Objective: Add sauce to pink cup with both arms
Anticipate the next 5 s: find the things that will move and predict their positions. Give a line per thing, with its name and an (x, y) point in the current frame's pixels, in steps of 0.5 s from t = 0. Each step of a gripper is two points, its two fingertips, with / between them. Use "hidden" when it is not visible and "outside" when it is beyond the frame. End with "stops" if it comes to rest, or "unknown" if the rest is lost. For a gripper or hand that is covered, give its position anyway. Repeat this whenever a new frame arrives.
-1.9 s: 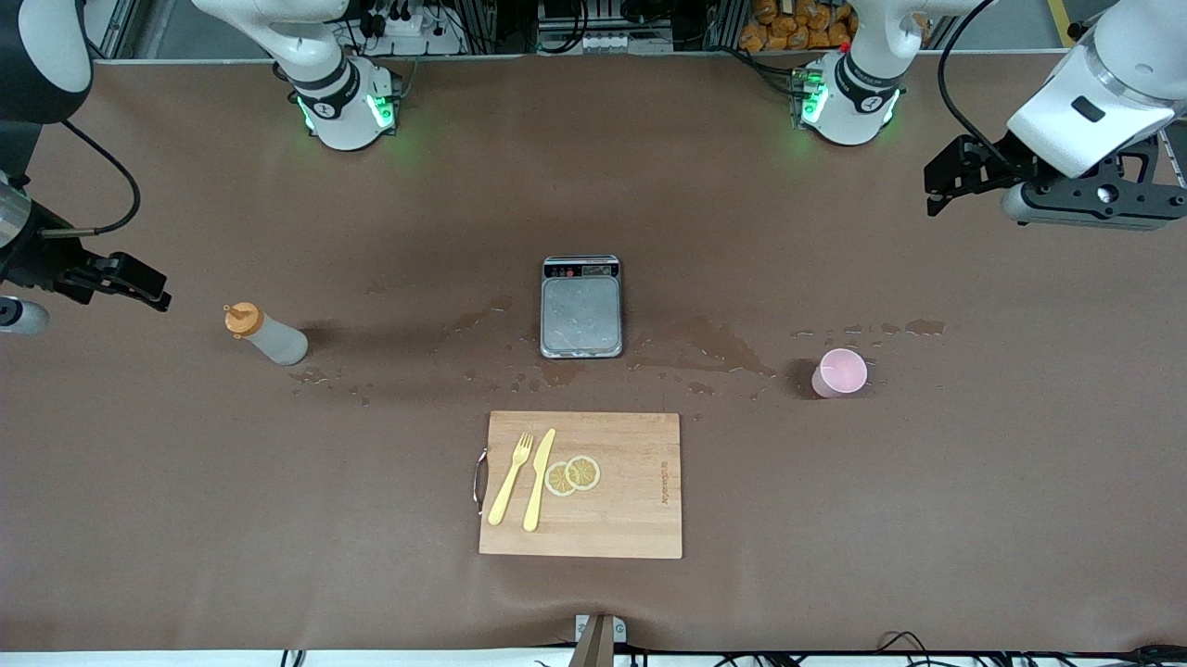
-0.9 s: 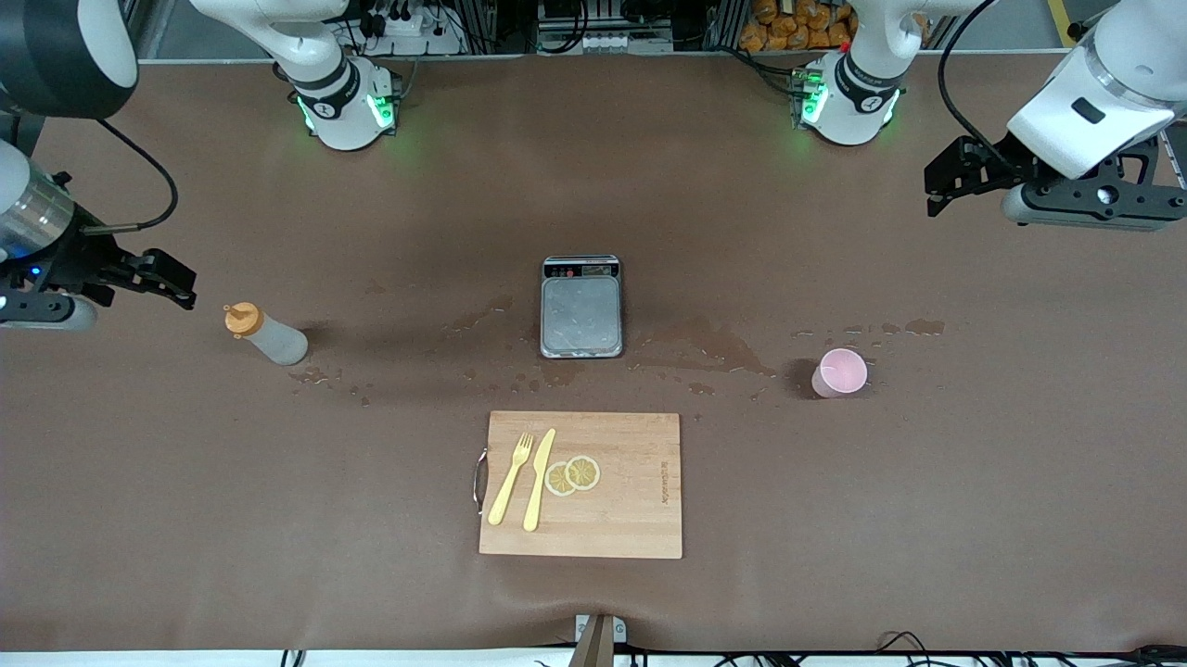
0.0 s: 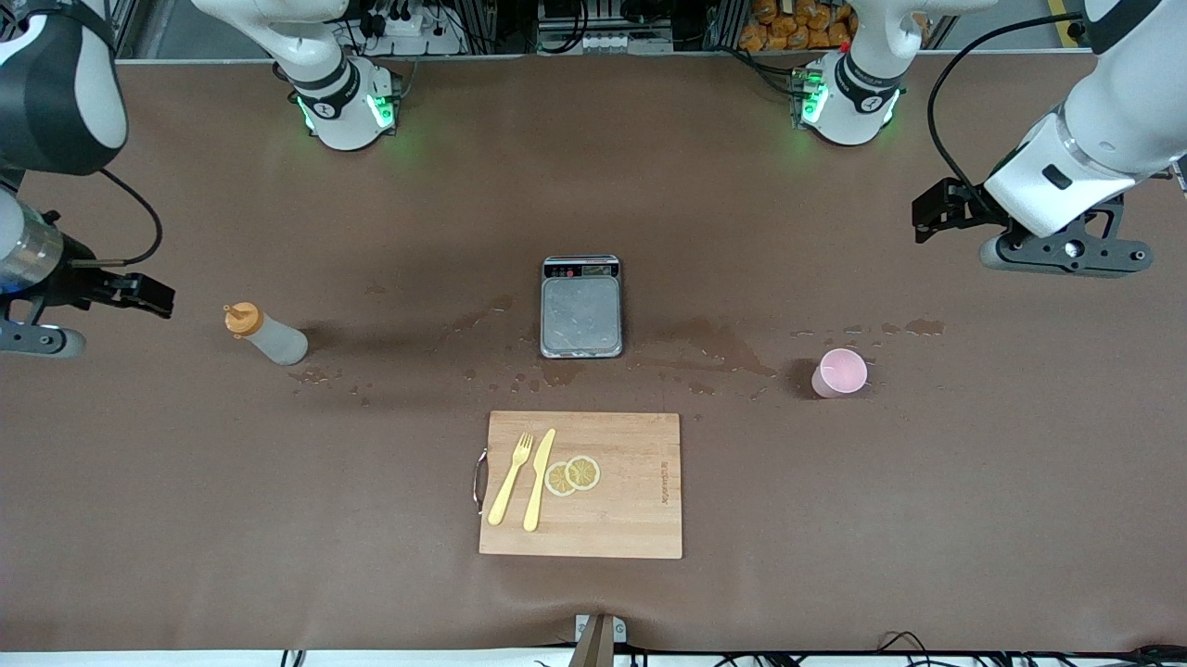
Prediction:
robot's left gripper: (921, 236)/(998, 243) (905, 263)/(979, 269) (898, 275)/(969, 282) (882, 301)/(951, 307) (852, 341)/(914, 346) (849, 356)/(906, 360) (845, 364)/(901, 367) (839, 370)/(894, 373) (846, 374)/(898, 375) (836, 371)/(886, 372) (846, 369)/(864, 369)
robot's right gripper: (93, 304)/(167, 311) (62, 300)/(129, 321) (101, 294)/(142, 327) (142, 297)/(163, 338) (181, 306)/(189, 348) (203, 316)/(202, 361) (228, 315)/(228, 359) (254, 312)/(256, 356) (270, 311)/(275, 356) (278, 314)/(282, 352) (285, 320)/(288, 346)

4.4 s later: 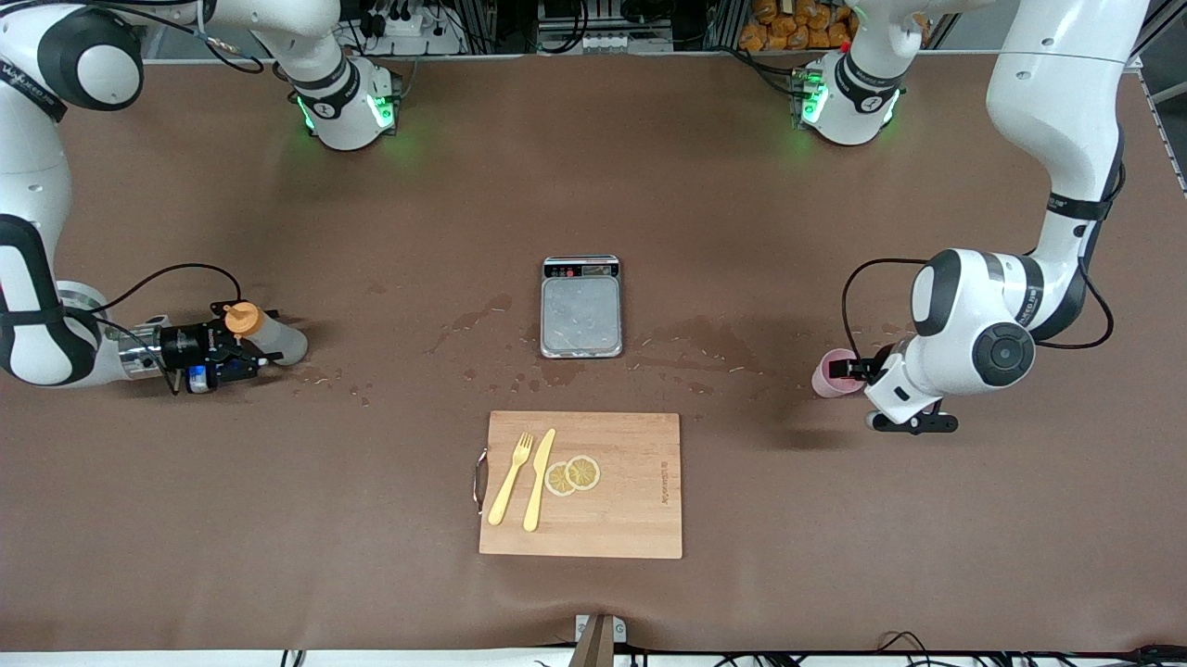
sauce bottle with orange cap: (269, 335) (269, 335) (265, 339) (262, 343) (258, 346) (261, 341) (269, 336) (286, 335) (314, 333) (329, 330) (342, 327)
pink cup: (838, 374) (838, 374) (838, 378) (838, 382) (838, 385) (744, 349) (664, 316) (603, 296) hidden hidden hidden
robot's left gripper: (837, 372)/(887, 373) (844, 369)/(867, 369) (855, 372)/(857, 372) (871, 385)/(873, 385) (857, 385)/(859, 385) (765, 351)/(767, 351) (677, 309)/(680, 308) (620, 294)/(623, 294) (584, 292)/(586, 292) (582, 297)/(586, 297) (567, 301)/(598, 301)
robot's right gripper: (277, 314)/(281, 353) (285, 320)/(288, 345) (282, 326)/(285, 352) (279, 331)/(283, 356) (274, 332)/(279, 359) (273, 327)/(279, 355) (281, 324)/(287, 350) (301, 322)/(309, 348) (317, 318)/(324, 344) (330, 315)/(337, 340) (343, 312)/(350, 337)

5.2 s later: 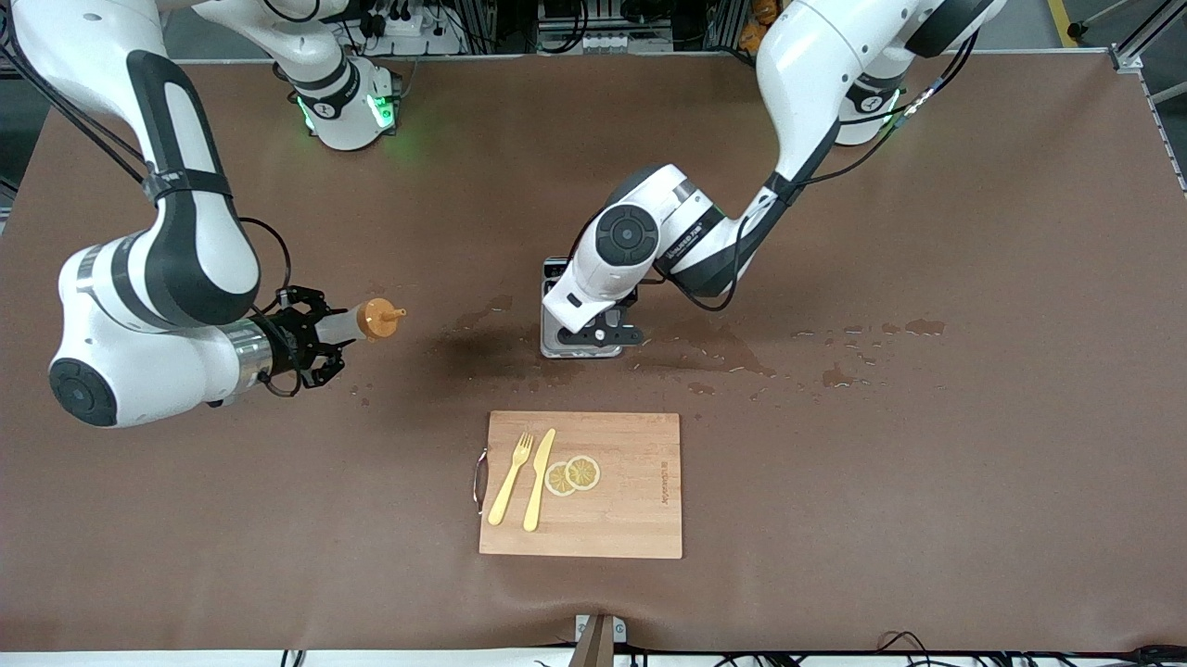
sauce bottle with orange cap: (347, 326) (386, 321) (426, 319) (456, 314) (468, 303) (469, 293) (473, 290) (480, 293) (477, 295) (439, 305) (367, 323)
robot's left gripper: (561, 304)/(602, 304) (602, 341)/(658, 336) (728, 375)/(789, 372) (826, 361)/(892, 364) (893, 309)/(964, 315) (943, 241)/(1019, 250) (952, 215)/(1030, 224) (952, 220)/(1031, 229) (954, 222)/(1033, 231) (956, 225)/(1036, 233) (960, 235)/(1040, 243)
robot's right gripper: (343, 311)/(351, 337) (371, 307)/(377, 333) (408, 306)/(412, 331) (449, 298)/(450, 321) (442, 283)/(442, 306) (437, 272)/(435, 295) (432, 265)/(429, 289) (437, 270)/(435, 291) (440, 271)/(437, 292) (422, 284)/(421, 306) (359, 305)/(363, 328)

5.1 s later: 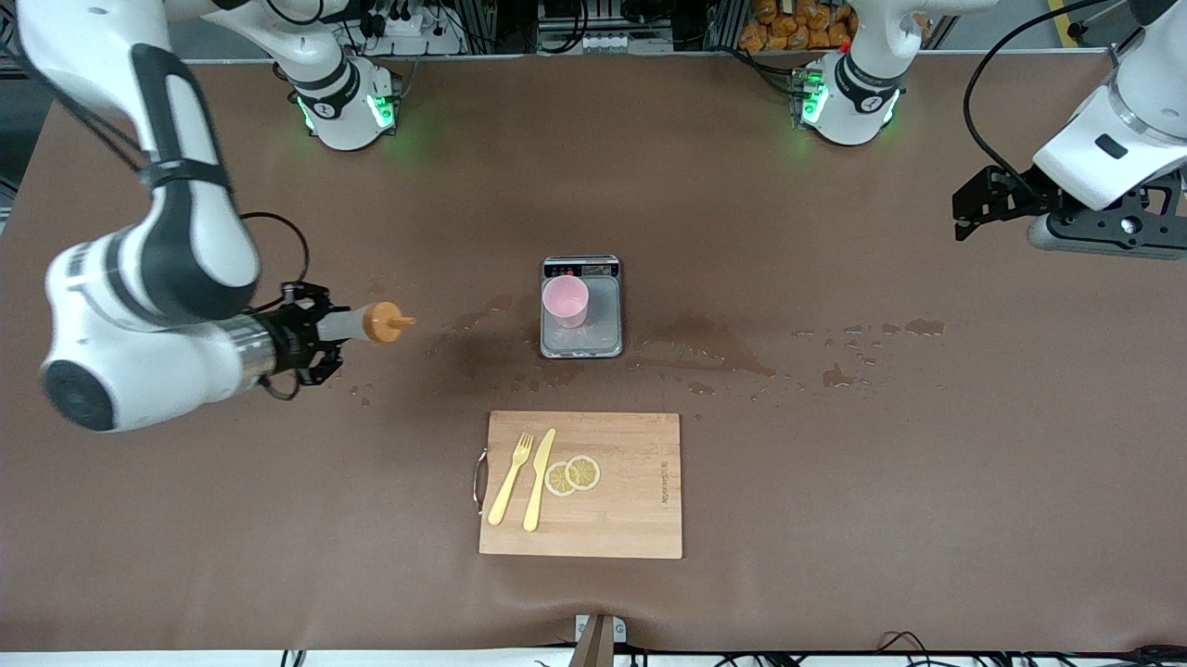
sauce bottle with orange cap: (354, 326) (297, 330) (276, 329) (256, 329) (236, 328) (242, 332) (249, 335) stops
robot's left gripper: (961, 235)/(1042, 243) (959, 233)/(1041, 241) (967, 230)/(1048, 237) (969, 217)/(1048, 222) (982, 219)/(1061, 221) stops
robot's right gripper: (346, 308)/(351, 331) (309, 315)/(316, 339) (278, 318)/(286, 341) (245, 317)/(251, 337) (253, 317)/(257, 335) (269, 323)/(272, 340) (268, 321)/(273, 351) (246, 320)/(255, 363) (192, 325)/(204, 371) (157, 326)/(172, 373) (179, 316)/(209, 359)

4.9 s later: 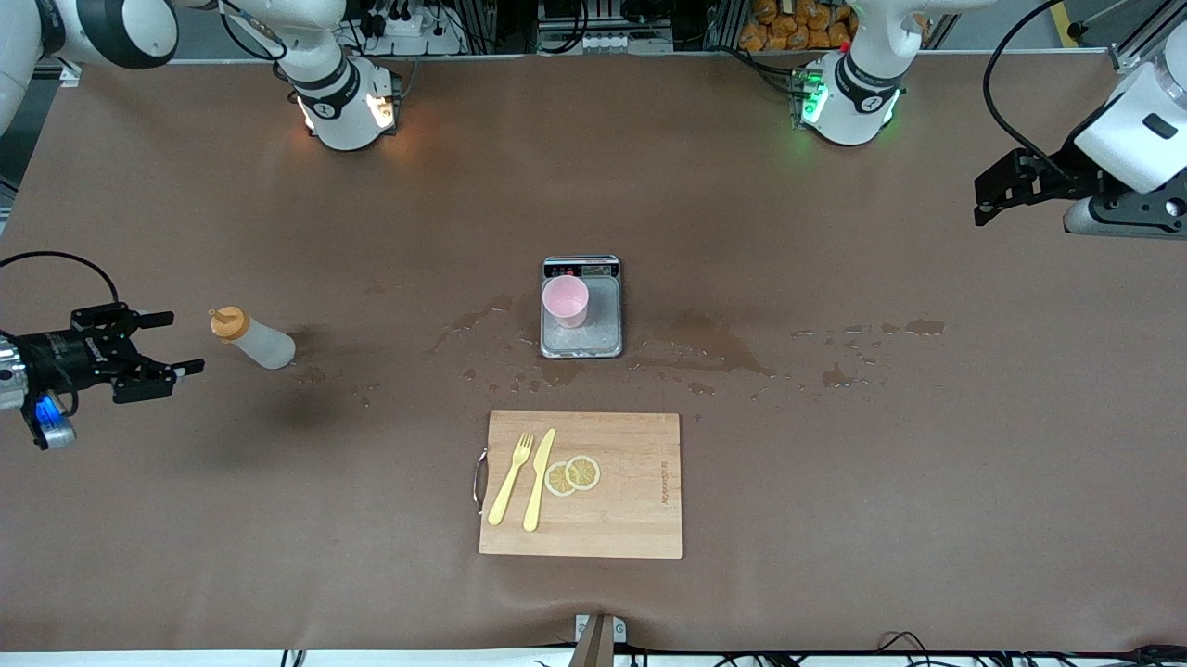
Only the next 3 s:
robot's right gripper: (175, 318)/(204, 362) (212, 300)/(251, 337) (203, 321)/(257, 341) (181, 336)/(239, 336) (182, 304)/(242, 301) (149, 307)/(217, 302) (128, 314)/(202, 308)

